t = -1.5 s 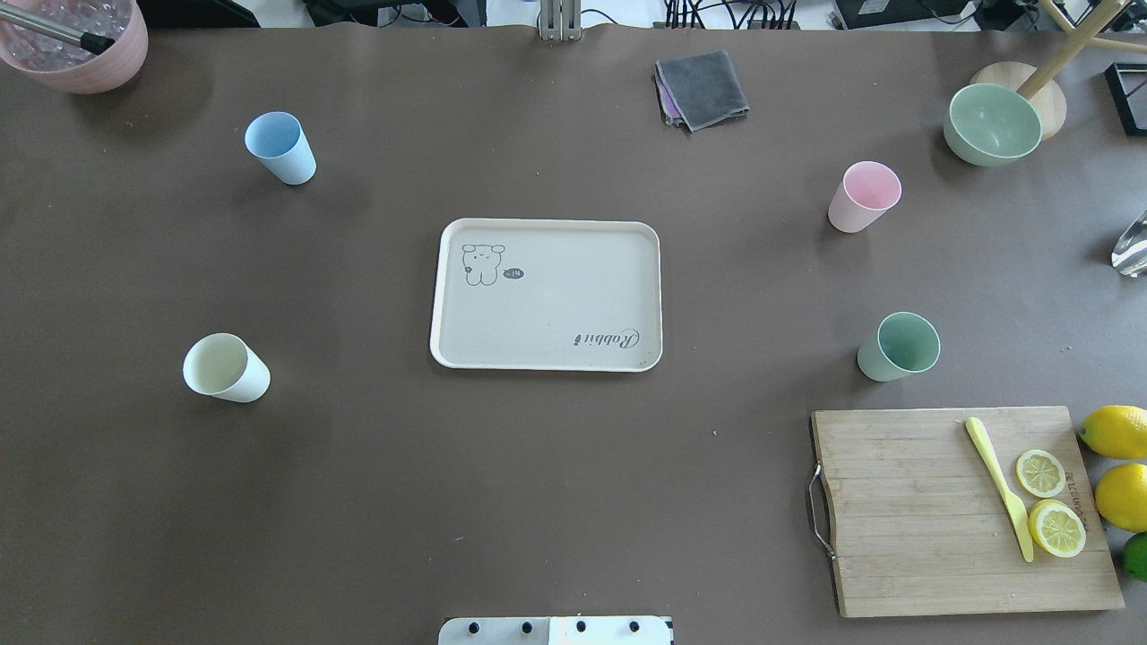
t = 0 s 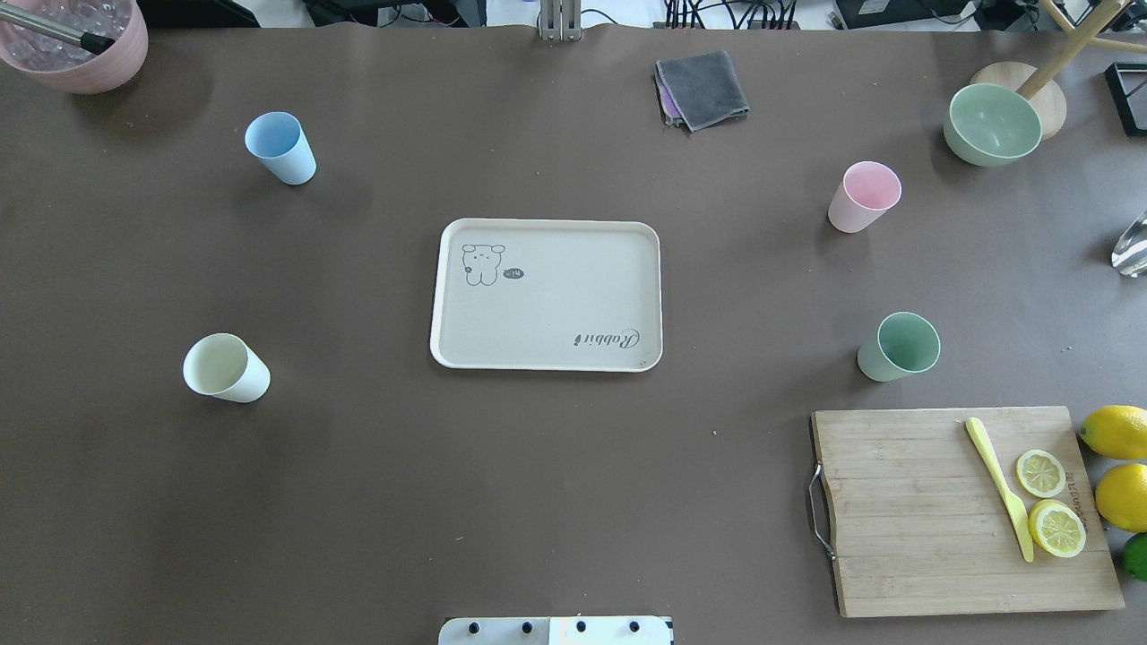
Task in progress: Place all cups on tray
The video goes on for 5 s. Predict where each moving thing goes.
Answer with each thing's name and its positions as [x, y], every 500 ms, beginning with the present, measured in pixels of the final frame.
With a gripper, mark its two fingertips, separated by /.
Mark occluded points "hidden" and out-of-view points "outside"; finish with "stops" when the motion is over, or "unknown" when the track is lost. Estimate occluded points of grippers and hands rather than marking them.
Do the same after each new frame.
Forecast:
blue cup: [280, 147] [280, 147] [280, 147] [280, 147] [280, 147] [280, 147] [280, 147] [280, 147] [280, 147] [291, 141] [325, 124]
robot's left gripper: outside outside outside outside [69, 101]/[129, 109] [201, 138]/[260, 143] [211, 135]/[268, 137] [208, 124]/[260, 124] [221, 126]/[265, 128] [253, 148]/[281, 151] [282, 120]/[284, 120]
robot's right gripper: outside outside outside outside [1026, 120]/[1102, 121] [951, 126]/[1025, 127] stops

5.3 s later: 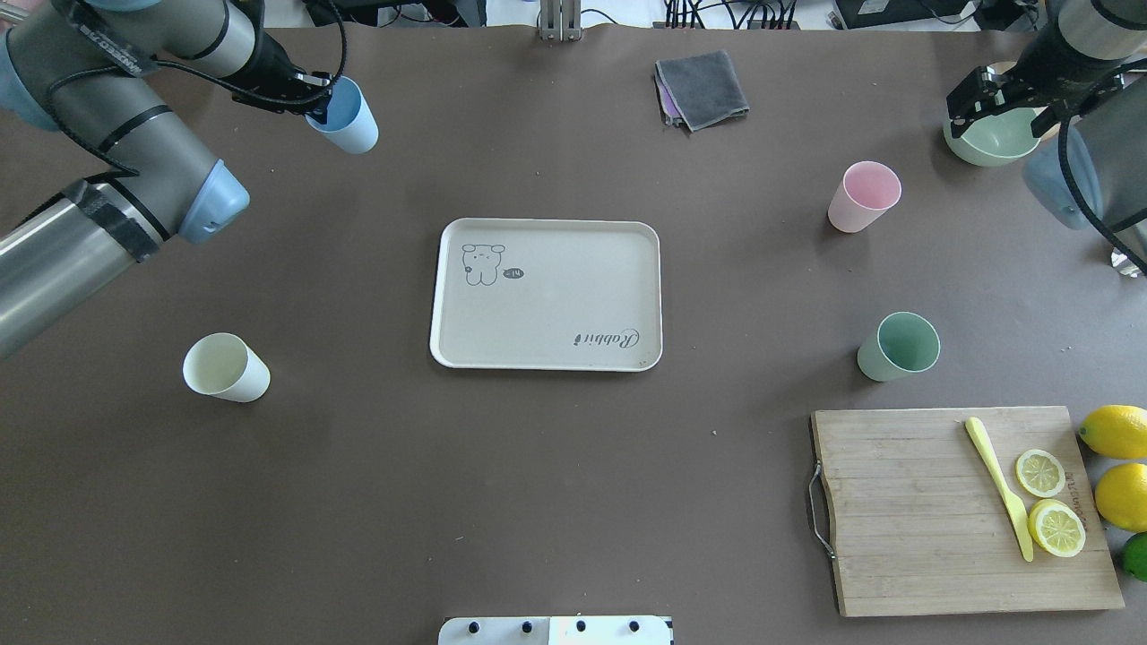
blue cup: [342, 115] [397, 154] [451, 194] [489, 222] stops
green cup: [900, 346] [900, 346] [900, 346] [900, 346] [900, 346] [900, 346] [900, 346] [900, 346] [898, 346] [875, 333] [807, 297]
robot's left gripper: [322, 119]/[324, 119] [441, 193]/[443, 193] [467, 221]/[469, 221] [466, 223]/[468, 223] [436, 207]/[484, 210] [315, 111]/[381, 119] [186, 71]/[251, 85] [174, 72]/[239, 86] [177, 76]/[242, 90] [179, 79]/[243, 93] [185, 85]/[249, 100]
robot's right gripper: [956, 132]/[1031, 131] [957, 135]/[1032, 134] [956, 136]/[1031, 135] [956, 136]/[1031, 135] [954, 134]/[1030, 134] [940, 172]/[1015, 177] [934, 269]/[1010, 273] [906, 331]/[977, 332] [908, 348]/[941, 348] [906, 343]/[908, 343] [826, 303]/[828, 303]

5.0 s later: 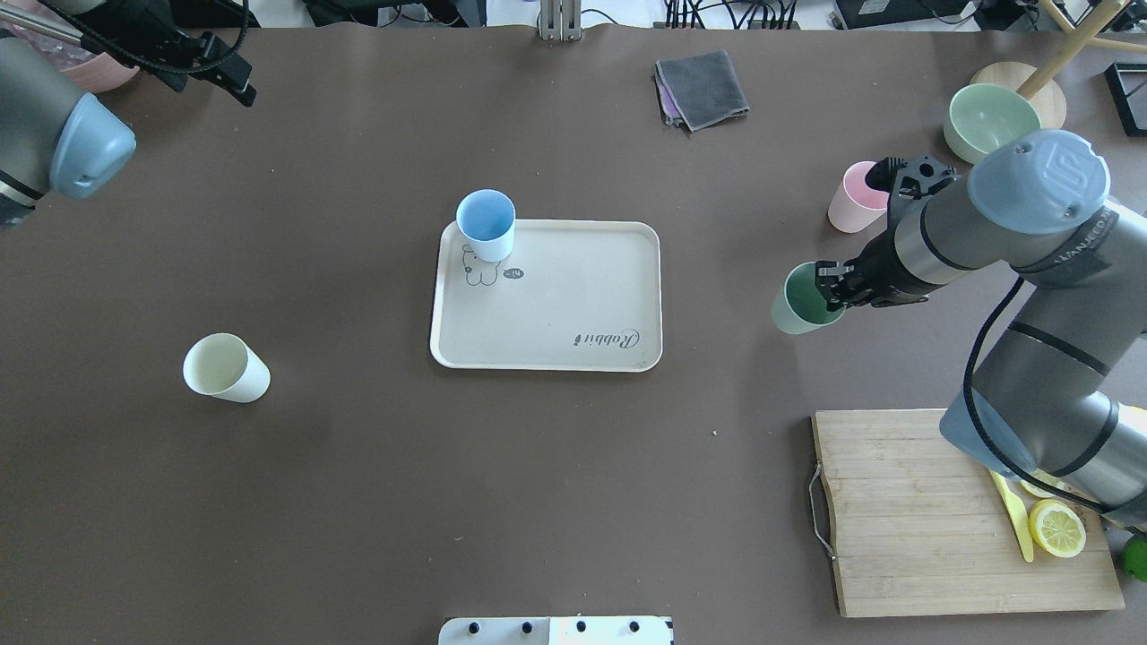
green cup: [808, 297] [677, 284] [637, 299] [624, 306] stops
cream cup: [226, 367] [226, 367] [226, 367] [226, 367] [226, 367] [226, 367] [226, 367] [226, 367] [237, 363] [305, 341] [373, 318]
robot's left gripper: [185, 85]/[249, 100] [191, 91]/[254, 105] [196, 96]/[259, 111] [198, 98]/[262, 113] [189, 130]/[254, 142] [138, 255]/[205, 266] [110, 327]/[175, 339] [133, 349]/[196, 359] [178, 365]/[220, 371] [227, 360]/[229, 361] [322, 312]/[324, 312]
robot's right gripper: [827, 303]/[830, 303] [702, 289]/[704, 290] [648, 307]/[650, 308] [625, 292]/[665, 306] [672, 217]/[739, 239] [836, 143]/[910, 152] [936, 132]/[1011, 133] [951, 137]/[1024, 138] [953, 139]/[1026, 140] [955, 142]/[1028, 143] [960, 149]/[1033, 150]

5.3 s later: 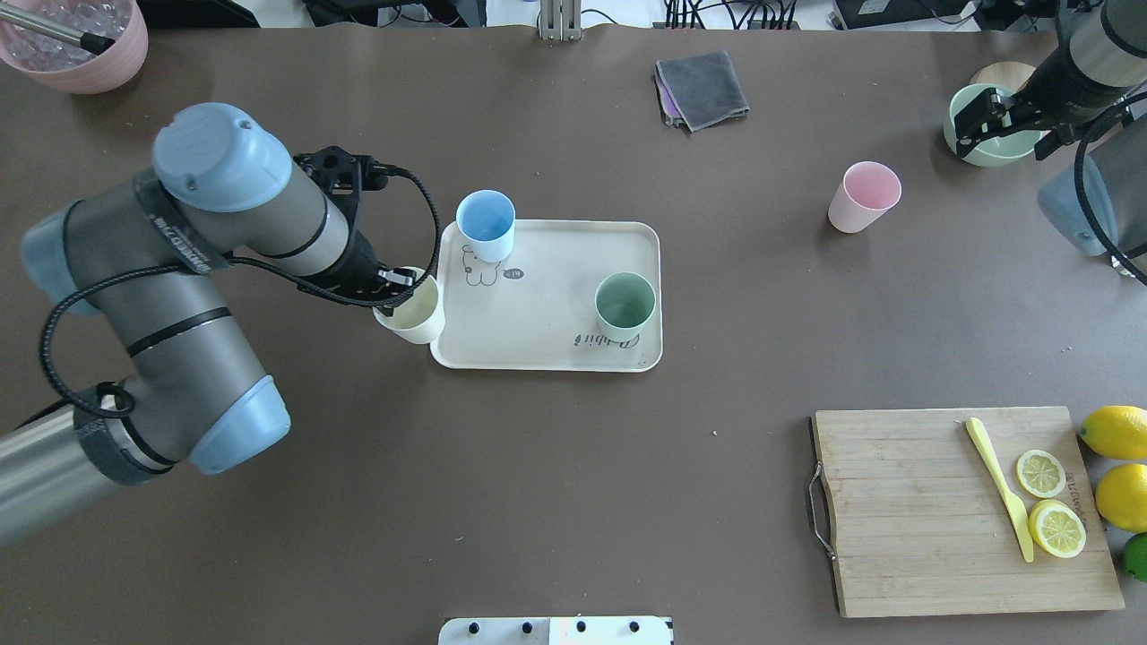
cream cup: [409, 306] [478, 306] stops
pink cup: [864, 195] [864, 195] [864, 195] [864, 195] [864, 195] [864, 195] [864, 201] [804, 171] [677, 199] [617, 225] [609, 236]
robot's left gripper: [384, 307]/[387, 307] [459, 307]/[461, 307] [454, 299]/[477, 300] [331, 194]/[403, 201] [187, 147]/[262, 168] [182, 148]/[257, 169] [186, 151]/[260, 173] [190, 154]/[263, 175] [194, 156]/[266, 177] [215, 167]/[287, 186] [215, 173]/[286, 192]
robot's right gripper: [961, 151]/[1034, 153] [959, 152]/[1030, 153] [958, 152]/[1029, 153] [944, 158]/[1013, 160] [897, 186]/[963, 189] [874, 201]/[933, 204] [884, 202]/[895, 203] [827, 176]/[829, 176] [692, 203]/[695, 204] [630, 234]/[632, 235] [621, 217]/[652, 232]

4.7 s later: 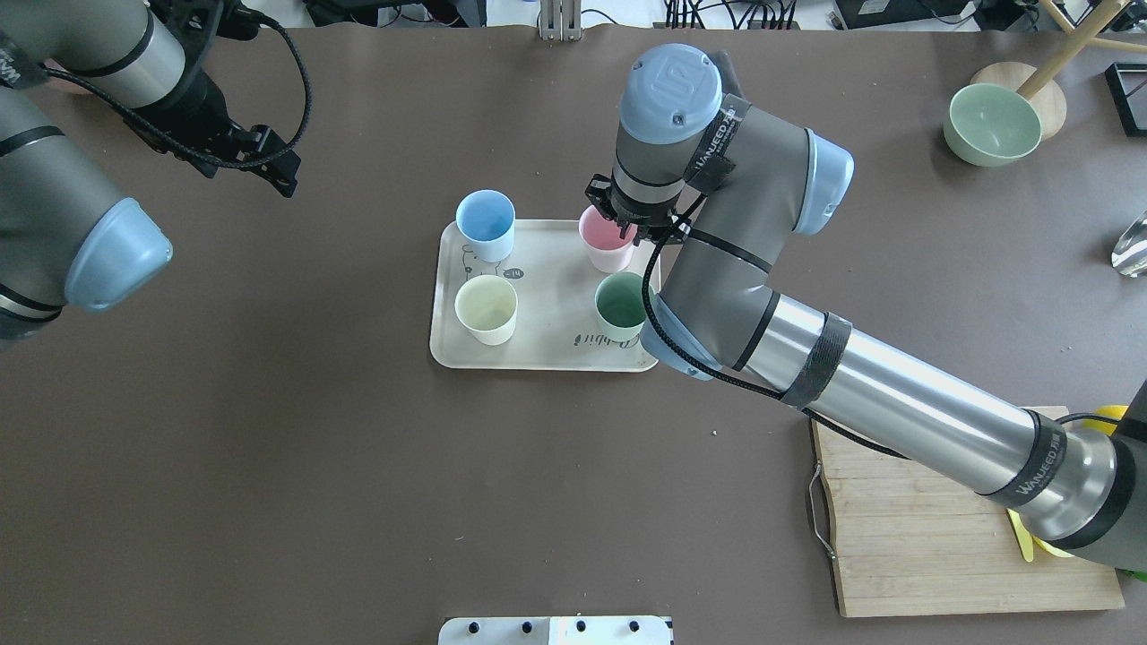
robot's left gripper: [217, 170]/[289, 189] [212, 172]/[284, 191] [136, 146]/[209, 168] outside outside outside outside outside stops
robot's right gripper: [627, 232]/[636, 237] [622, 197]/[672, 220] [752, 150]/[822, 167] [990, 153]/[1066, 151] outside outside outside outside outside stops

